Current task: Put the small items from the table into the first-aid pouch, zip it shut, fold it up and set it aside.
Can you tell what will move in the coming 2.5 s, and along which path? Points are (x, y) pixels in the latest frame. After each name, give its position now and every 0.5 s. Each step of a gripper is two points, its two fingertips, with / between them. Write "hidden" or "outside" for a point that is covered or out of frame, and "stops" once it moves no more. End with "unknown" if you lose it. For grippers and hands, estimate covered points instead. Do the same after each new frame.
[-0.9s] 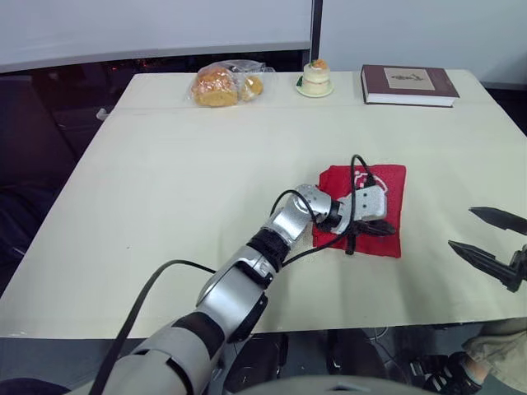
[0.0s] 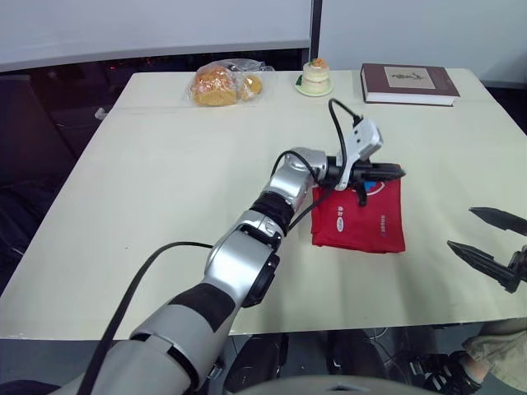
red first-aid pouch: (357, 209) (360, 209) (355, 208) (360, 203) (387, 175) (414, 147)
left gripper: (403, 170)/(405, 174) (385, 173)/(386, 176) (367, 142)/(369, 152) (304, 160)/(311, 199) (292, 155)/(303, 192) (281, 149)/(295, 186)
right gripper: (469, 209)/(447, 241) (463, 211)/(440, 241) (435, 206)/(411, 226) (402, 208)/(384, 217) (405, 181)/(394, 184) (409, 153)/(403, 151)

